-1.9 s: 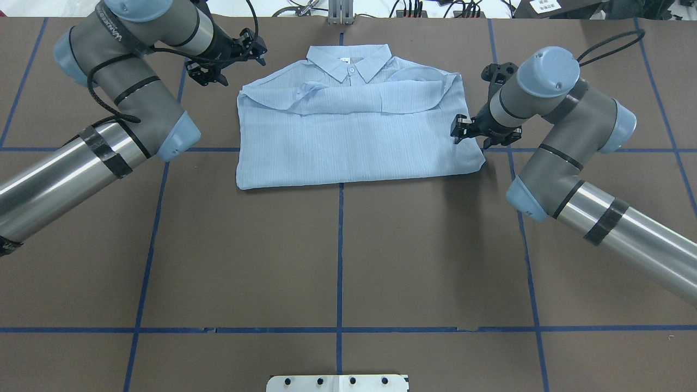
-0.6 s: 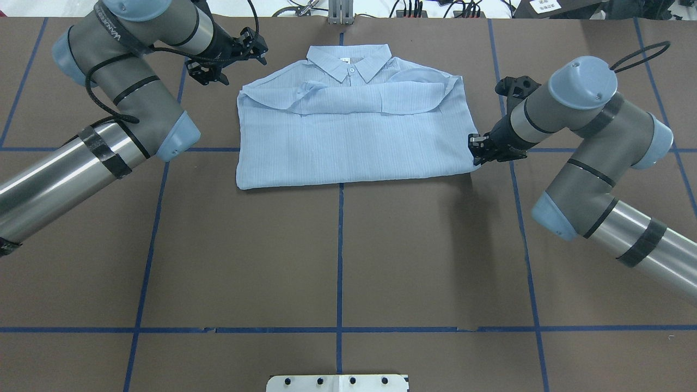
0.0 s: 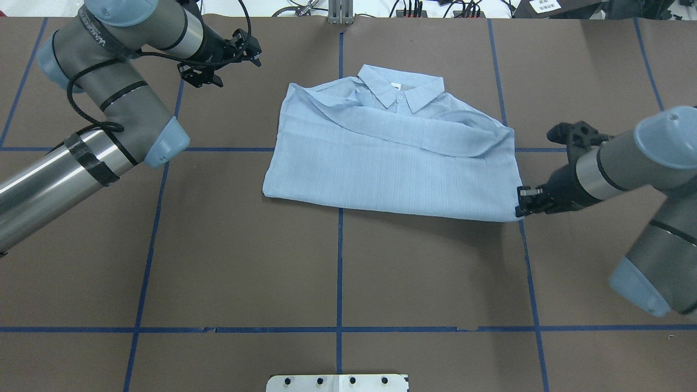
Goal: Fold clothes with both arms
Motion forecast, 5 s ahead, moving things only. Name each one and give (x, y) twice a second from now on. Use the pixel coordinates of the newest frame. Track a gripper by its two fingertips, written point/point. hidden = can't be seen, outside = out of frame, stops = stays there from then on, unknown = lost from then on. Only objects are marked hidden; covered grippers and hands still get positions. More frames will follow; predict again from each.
light blue collared shirt: (393, 151) (442, 207) (465, 258) (466, 262) (466, 266) (466, 266) (466, 266) (466, 266) (467, 266) (468, 266) (456, 260)
robot's left gripper: (224, 82)/(258, 64) (224, 84)/(258, 64) (227, 90)/(261, 69) (240, 103)/(275, 82) (275, 161)/(313, 143) (302, 242)/(340, 224) (301, 248)/(336, 232) (312, 246)/(342, 232) (316, 245)/(345, 231) (326, 242)/(341, 235) (334, 229)/(334, 229)
robot's right gripper: (515, 211)/(516, 211) (551, 312)/(551, 312) outside outside (524, 336)/(552, 323) (541, 277)/(569, 269) (540, 268)/(569, 261) (541, 267)/(569, 260) (542, 266)/(570, 259) (543, 264)/(571, 258) (540, 253)/(569, 248)

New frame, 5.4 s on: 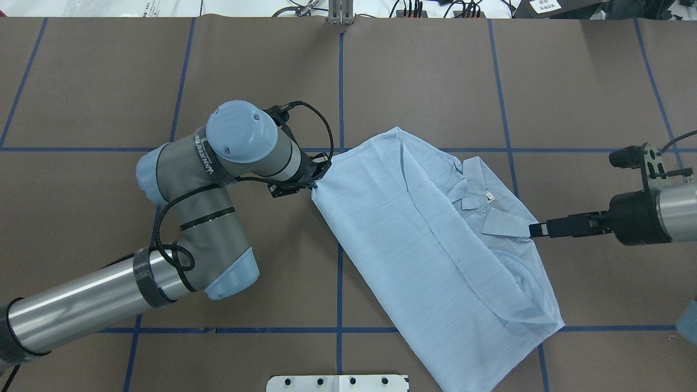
light blue collared shirt: (441, 253) (392, 216) (377, 200) (367, 185) stops
robot's left gripper: (314, 186)/(315, 186) (301, 113)/(302, 113) (297, 71)/(297, 71) (289, 63)/(304, 57) (254, 66)/(288, 53) (223, 89)/(260, 77) (214, 102)/(252, 90) (215, 104)/(252, 92) (217, 109)/(253, 98) (225, 118)/(262, 107) (231, 124)/(268, 112)
robot's right gripper: (530, 231)/(558, 227) (523, 212)/(552, 210) (515, 203)/(544, 202) (499, 192)/(529, 192) (444, 183)/(480, 183) (377, 202)/(418, 194) (362, 241)/(401, 224) (370, 261)/(406, 241) (380, 257)/(414, 236) (399, 250)/(434, 229) (445, 256)/(480, 234)

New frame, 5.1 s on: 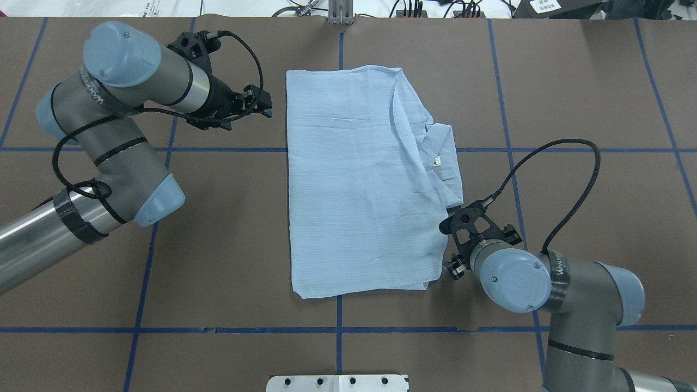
robot's left gripper: (232, 125)/(269, 114) (235, 126)/(272, 115) (257, 161)/(294, 147) (285, 251)/(324, 235) (286, 293)/(323, 278) (289, 294)/(316, 282) (302, 289)/(305, 288) (307, 281)/(308, 281) (309, 278)/(309, 278) stops
robot's right gripper: (455, 256)/(490, 235) (457, 235)/(494, 212) (438, 226)/(477, 206) (437, 230)/(478, 217) (435, 229)/(478, 219) (434, 228)/(476, 219) (435, 227)/(477, 218) (432, 227)/(476, 224) (411, 248)/(454, 262) (395, 259)/(432, 282) (397, 265)/(433, 288)

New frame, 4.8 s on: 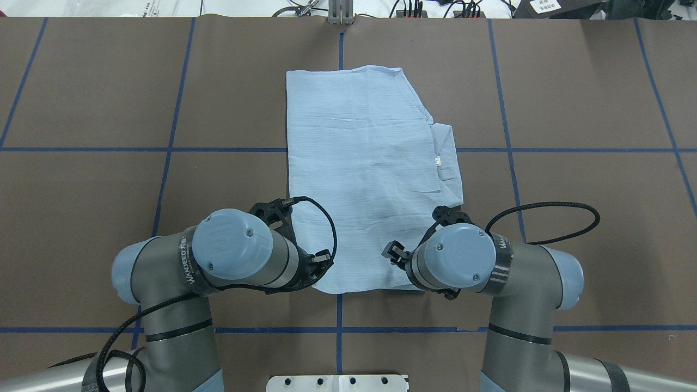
light blue collared shirt: (365, 182) (365, 182) (365, 182) (365, 181) (365, 181) (364, 188) (359, 215) (356, 224) (356, 213) (355, 204) (353, 194)
robot's left gripper: (312, 277)/(313, 277) (313, 276)/(313, 276) (313, 276)/(314, 276) (312, 276)/(313, 275) (312, 275)/(313, 275) (313, 278)/(314, 278) (302, 305)/(302, 305) (287, 330)/(288, 329) (286, 259)/(287, 259) (293, 194)/(294, 194) (285, 160)/(285, 160)
robot's right gripper: (396, 263)/(432, 287) (396, 268)/(432, 291) (394, 270)/(429, 293) (404, 277)/(418, 286) (409, 277)/(410, 278) (404, 276)/(405, 277) (403, 305)/(403, 305) (401, 322)/(402, 322) (408, 252)/(409, 252) (398, 190)/(399, 190) (387, 156)/(388, 156)

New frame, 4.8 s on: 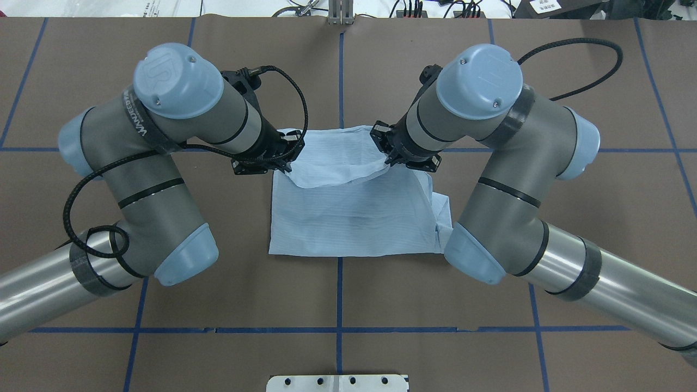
robot's left gripper: (288, 169)/(288, 169) (286, 151)/(286, 151) (285, 141)/(285, 141) (285, 138)/(286, 138) (281, 137)/(286, 134) (251, 128)/(283, 113) (182, 95)/(221, 86) (48, 57)/(91, 65) outside outside outside
robot's right gripper: (389, 161)/(390, 162) (386, 152)/(387, 152) (380, 144)/(381, 145) (375, 142)/(376, 143) (368, 134)/(377, 139) (374, 115)/(409, 131) (460, 87)/(500, 91) (579, 65)/(621, 56) (687, 87)/outside outside outside

